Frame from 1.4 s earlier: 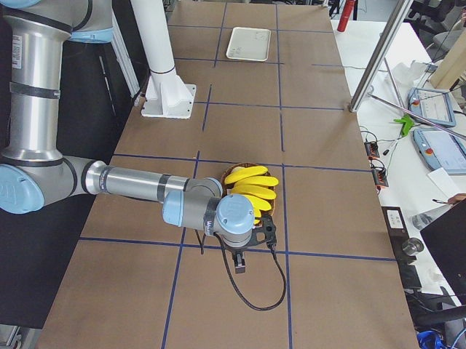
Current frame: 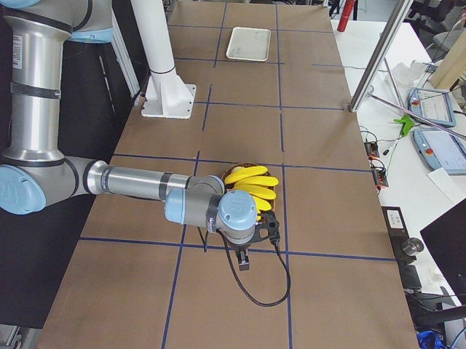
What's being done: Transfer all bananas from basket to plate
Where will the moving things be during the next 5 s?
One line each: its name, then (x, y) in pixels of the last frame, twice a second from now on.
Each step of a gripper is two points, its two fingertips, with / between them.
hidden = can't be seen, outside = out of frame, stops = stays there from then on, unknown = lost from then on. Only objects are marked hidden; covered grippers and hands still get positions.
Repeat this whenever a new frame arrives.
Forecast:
robot's right gripper: (238, 233)/(243, 261) (239, 233)/(243, 261) (239, 232)/(244, 260) (243, 230)/(248, 257) (257, 216)/(266, 243) (263, 176)/(268, 200) (252, 155)/(257, 176) (242, 158)/(248, 177) (236, 164)/(242, 180) (234, 168)/(240, 182) (235, 170)/(239, 181)

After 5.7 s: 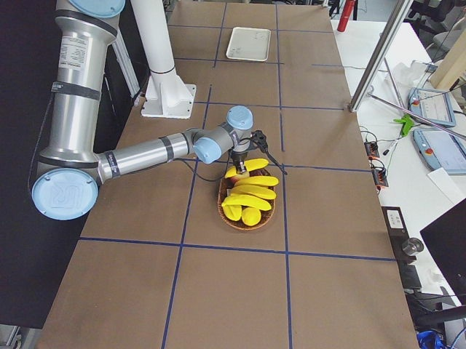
yellow banana: (247, 167) (256, 135) (265, 104) (270, 78) (264, 74) (258, 69) (256, 68) (256, 68) (257, 67) (259, 64) (261, 58)
robot's left gripper: outside outside (269, 6)/(270, 9) (272, 34)/(276, 35) (270, 50)/(279, 46) (262, 59)/(272, 54) (255, 72)/(263, 67) (257, 74)/(261, 71) (258, 74)/(261, 72) (262, 72)/(264, 71) (268, 61)/(271, 61)
robot's right gripper: (236, 164)/(239, 170) (248, 133)/(249, 141) (263, 98)/(264, 105) (255, 74)/(255, 81) (246, 69)/(246, 75) (243, 66)/(243, 72) (242, 64)/(242, 70) (242, 65)/(242, 71) (242, 62)/(242, 72) (242, 55)/(242, 73) (247, 53)/(247, 72)

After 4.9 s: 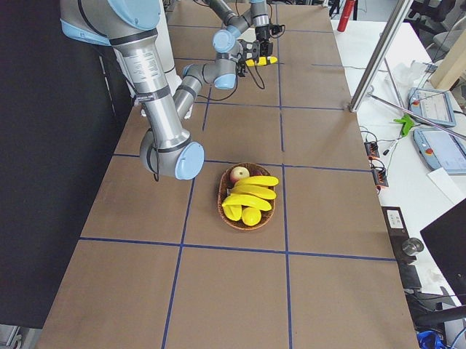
yellow banana: (261, 61) (258, 49) (254, 36) (252, 30) stops
robot's left gripper: (266, 66)/(269, 65) (267, 43)/(269, 43) (258, 33)/(258, 35) (256, 32)/(257, 34) (257, 30)/(257, 34) (259, 24)/(260, 29) (265, 15)/(267, 16) (266, 22)/(269, 24) (266, 34)/(268, 36) stops
robot's right gripper: (246, 53)/(246, 72) (256, 62)/(255, 81) (262, 76)/(262, 94) (263, 81)/(263, 99) (263, 82)/(264, 100) (262, 99)/(264, 117) (247, 134)/(247, 154) (238, 166)/(238, 186) (236, 187)/(236, 208) (236, 191)/(236, 211) (236, 192)/(237, 211)

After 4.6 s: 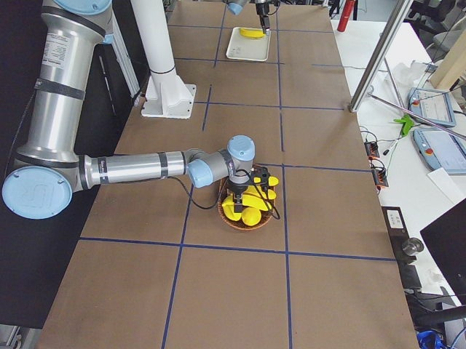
yellow banana: (248, 201) (248, 201) (249, 200) (257, 188) (274, 147) (272, 96) (266, 76) (259, 69) (256, 65) stops
robot's left gripper: (265, 34)/(268, 36) (265, 34)/(268, 36) (265, 34)/(268, 36) (265, 34)/(267, 36) (266, 35)/(269, 37) (267, 47)/(274, 47) (271, 53)/(281, 50) (265, 59)/(275, 55) (259, 66)/(267, 63) (259, 70)/(264, 68) (261, 71)/(264, 70)
robot's right gripper: (236, 191)/(237, 210) (236, 193)/(237, 210) (241, 194)/(242, 201) (247, 188)/(248, 196) (265, 141)/(266, 149) (265, 86)/(265, 93) (250, 64)/(250, 70) (243, 62)/(243, 68) stops

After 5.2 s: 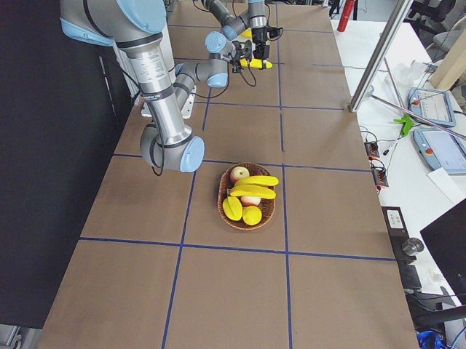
yellow banana: (256, 64) (258, 61) (257, 54) (253, 44) (250, 35) stops
robot's left gripper: (262, 71)/(265, 70) (265, 69)/(267, 69) (268, 55)/(270, 56) (260, 41)/(260, 43) (256, 37)/(257, 40) (258, 35)/(258, 40) (258, 32)/(259, 38) (263, 24)/(264, 29) stops
robot's right gripper: (242, 56)/(242, 68) (241, 51)/(241, 70) (240, 54)/(240, 73) (249, 69)/(248, 87) (252, 83)/(251, 101) (252, 88)/(252, 106) (251, 102)/(252, 120) (240, 144)/(245, 161) (235, 175)/(240, 193) (240, 177)/(243, 196) (240, 182)/(243, 199)

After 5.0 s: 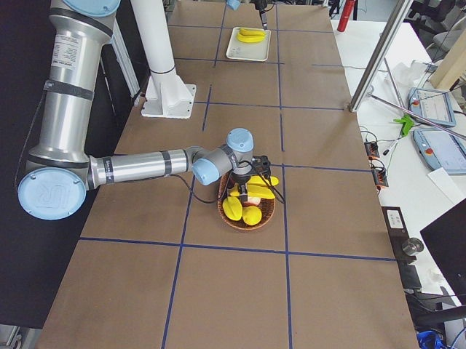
yellow banana: (253, 191) (253, 192) (253, 193) (253, 193) (253, 193) (253, 193) (254, 192) (256, 190) (269, 160) (281, 124) (275, 100)
robot's left gripper: (264, 26)/(266, 30) (264, 27)/(265, 31) (264, 27)/(265, 32) (264, 28)/(265, 32) (264, 28)/(266, 32) (264, 28)/(266, 32) (264, 28)/(265, 33) (263, 29)/(265, 33) (264, 29)/(265, 34) (267, 35)/(270, 38) (269, 42)/(274, 41)
robot's right gripper: (240, 182)/(243, 200) (241, 186)/(243, 200) (242, 188)/(243, 198) (242, 188)/(243, 198) (241, 188)/(243, 199) (241, 189)/(243, 200) (240, 191)/(242, 201) (244, 188)/(245, 196) (251, 163)/(252, 172) (267, 121)/(267, 130) (264, 89)/(264, 97)

